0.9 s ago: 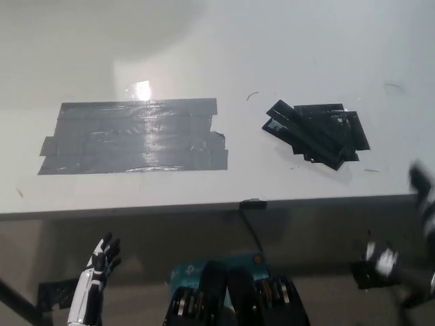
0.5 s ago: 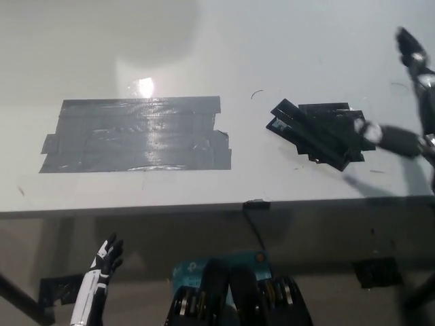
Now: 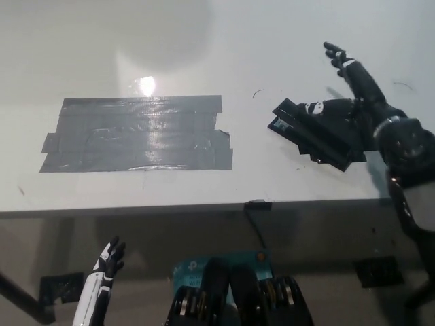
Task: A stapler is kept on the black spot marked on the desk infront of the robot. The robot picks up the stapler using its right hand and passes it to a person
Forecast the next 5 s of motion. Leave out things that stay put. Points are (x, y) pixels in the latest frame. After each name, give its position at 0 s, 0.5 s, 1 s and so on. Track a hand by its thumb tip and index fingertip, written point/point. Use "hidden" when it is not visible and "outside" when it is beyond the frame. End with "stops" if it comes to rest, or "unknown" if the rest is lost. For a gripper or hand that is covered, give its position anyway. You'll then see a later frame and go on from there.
black stapler: (310, 134) (310, 134) (310, 134) (310, 134) (310, 134) (316, 129) (321, 126) (343, 120) (356, 118) (343, 112) (313, 75)
right robot hand: (298, 107)/(325, 43) (285, 140)/(304, 81) (286, 145)/(301, 86) (286, 148)/(299, 89) (286, 148)/(299, 89) (291, 139)/(304, 88) (298, 132)/(314, 89) (319, 113)/(347, 89) (334, 95)/(365, 93) (326, 80)/(356, 89) (303, 49)/(328, 56)

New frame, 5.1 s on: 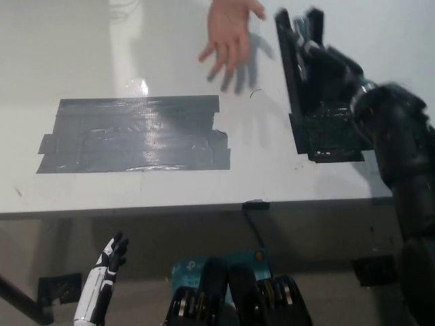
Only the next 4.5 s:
black stapler: (307, 67) (263, 24) (254, 27) (242, 20) (224, 32) (203, 37) hidden hidden hidden hidden
left robot hand: (121, 233)/(128, 240) (122, 232)/(129, 239) (125, 230)/(132, 237) (128, 227)/(134, 234) (130, 226)/(136, 234) (130, 225)/(136, 233) (131, 225)/(136, 232) (131, 228)/(137, 236) (131, 234)/(137, 243) (131, 238)/(136, 245)
right robot hand: (298, 42)/(322, 48) (257, 0)/(281, 0) (243, 0)/(268, 0) (227, 4)/(251, 0) (207, 21)/(230, 0) (227, 21)/(246, 0) (269, 20)/(301, 9) (288, 125)/(318, 67) (328, 242)/(356, 173) (336, 299)/(367, 226)
human hand: (264, 18)/(244, 63) (265, 92)/(244, 108) (279, 89)/(246, 113) (278, 69)/(246, 93) (254, 58)/(224, 89) (220, 65)/(192, 88) outside outside outside outside

